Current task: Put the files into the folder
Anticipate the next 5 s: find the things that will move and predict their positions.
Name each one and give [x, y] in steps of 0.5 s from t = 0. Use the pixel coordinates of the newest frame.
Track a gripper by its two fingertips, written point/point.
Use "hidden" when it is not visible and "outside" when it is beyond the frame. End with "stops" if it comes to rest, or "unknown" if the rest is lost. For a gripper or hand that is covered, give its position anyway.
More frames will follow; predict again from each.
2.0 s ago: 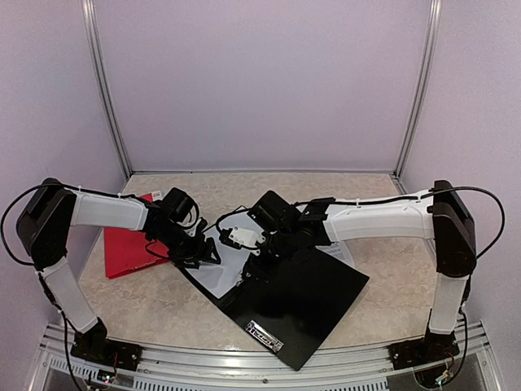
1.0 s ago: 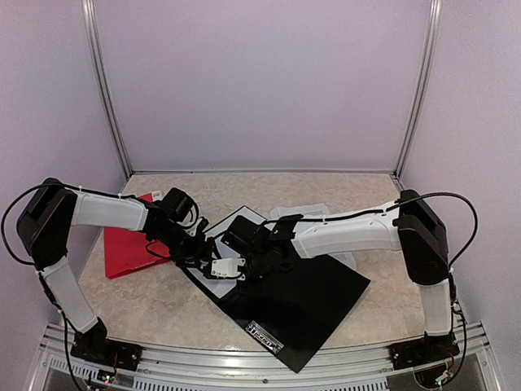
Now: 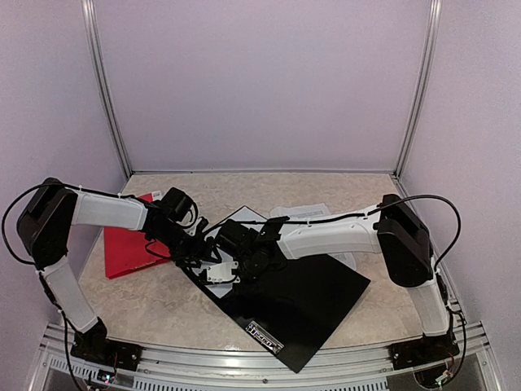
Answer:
robot's right gripper: [239, 293]/[238, 280] [240, 288]/[240, 281] [240, 285]/[240, 282] [240, 282]/[240, 280] [243, 278]/[243, 275] [249, 267]/[249, 263] [250, 269]/[251, 259] [245, 276]/[245, 268] [242, 272]/[242, 265] [244, 270]/[245, 264] [248, 266]/[248, 261]

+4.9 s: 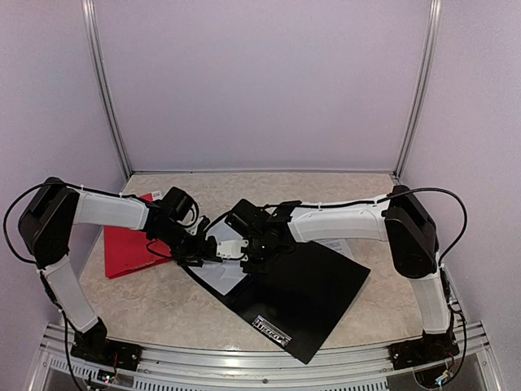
robot's right gripper: [248, 266]/[248, 261] [250, 263]/[251, 256] [255, 257]/[257, 247] [257, 253]/[259, 246] [260, 250]/[262, 245] [265, 249]/[267, 244] [264, 248]/[267, 243] [268, 247]/[269, 243] [255, 239]/[257, 235] [254, 244]/[257, 240] [257, 249]/[259, 245]

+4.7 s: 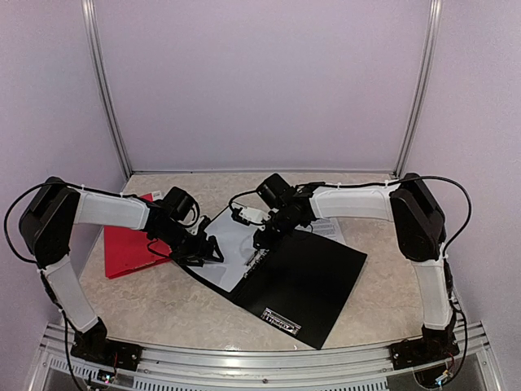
robot's right gripper: [256, 247]/[258, 243] [259, 247]/[261, 244] [263, 249]/[265, 246] [264, 250]/[266, 246] [267, 247]/[270, 241] [273, 237]/[278, 231] [266, 231]/[273, 223] [263, 245]/[269, 237] [266, 244]/[268, 241] [268, 244]/[268, 244] [266, 245]/[266, 245]

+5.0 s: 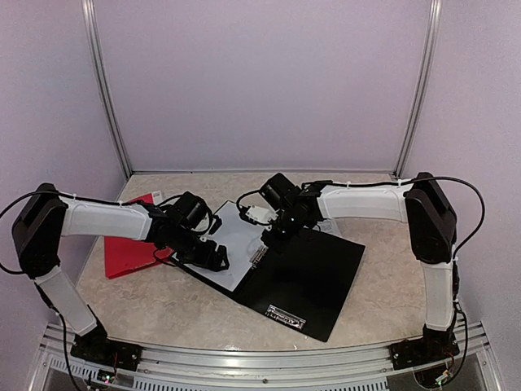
blank white sheet: [228, 245] [225, 247] [223, 248] [222, 249] [221, 247] [219, 244] [217, 241] [217, 243] [220, 243] stops
robot's left gripper: [204, 261]/[228, 267] [207, 254]/[233, 267] [236, 257]/[261, 276] [237, 260]/[260, 278] [246, 259]/[266, 281] [240, 260]/[259, 282] [239, 249]/[257, 267] [240, 254]/[254, 268] [243, 256]/[253, 265] stops

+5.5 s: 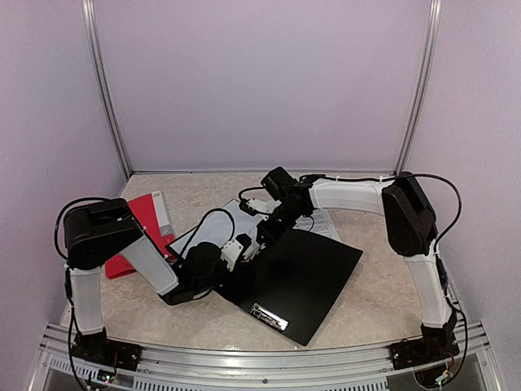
blank white sheet: [222, 241] [222, 241] [222, 241] [222, 241] [222, 241] [228, 238] [232, 236] stops
printed sheet: [304, 230] [304, 230] [304, 230] [304, 230] [304, 230] [308, 232] [313, 234] [315, 236] stops
robot's left gripper: [244, 260]/[250, 265] [244, 260]/[250, 265] [244, 260]/[250, 265] [244, 260]/[249, 265] [244, 259]/[249, 264] [244, 259]/[249, 263] [245, 259]/[250, 263] [246, 260]/[251, 264] [241, 257]/[254, 269] [234, 245]/[258, 266] [236, 278]/[248, 307]
robot's right gripper: [260, 241]/[260, 241] [260, 242]/[260, 242] [262, 246]/[262, 245] [263, 247]/[263, 247] [263, 247]/[264, 247] [265, 247]/[265, 247] [268, 247]/[268, 247] [267, 248]/[272, 243] [271, 247]/[278, 241] [281, 251]/[289, 244] [297, 291]/[307, 285]

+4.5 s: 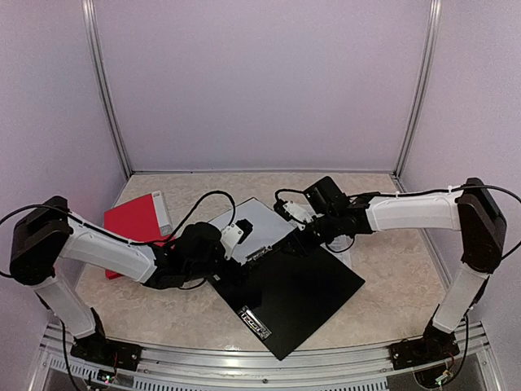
black clip folder: [269, 274] [269, 274] [269, 274] [269, 274] [267, 271] [260, 264] [257, 257] stops
blank white sheet: [234, 235] [234, 235] [234, 235] [234, 235] [231, 236] [220, 238] [211, 242] [210, 243] [210, 243] [209, 245] [209, 249]
printed sheet: [317, 237] [317, 237] [317, 237] [317, 237] [313, 234] [302, 226] [288, 216] [287, 216] [288, 216] [284, 213] [280, 212]
robot's left gripper: [234, 245]/[258, 266] [236, 278]/[248, 307] [246, 308]/[249, 340] [245, 307]/[248, 339] [244, 305]/[248, 338] [242, 304]/[246, 336] [255, 283]/[257, 312] [274, 280]/[270, 307] [275, 291]/[272, 308] [279, 294]/[278, 301] [288, 294]/[288, 301]
robot's right gripper: [281, 251]/[289, 244] [297, 291]/[307, 285] [332, 293]/[350, 290] [350, 293]/[369, 297] [343, 281]/[355, 285] [342, 260]/[347, 261] [332, 223]/[345, 224] [338, 229]/[355, 229] [332, 240]/[348, 240] [322, 252]/[337, 252] [311, 285]/[321, 284]

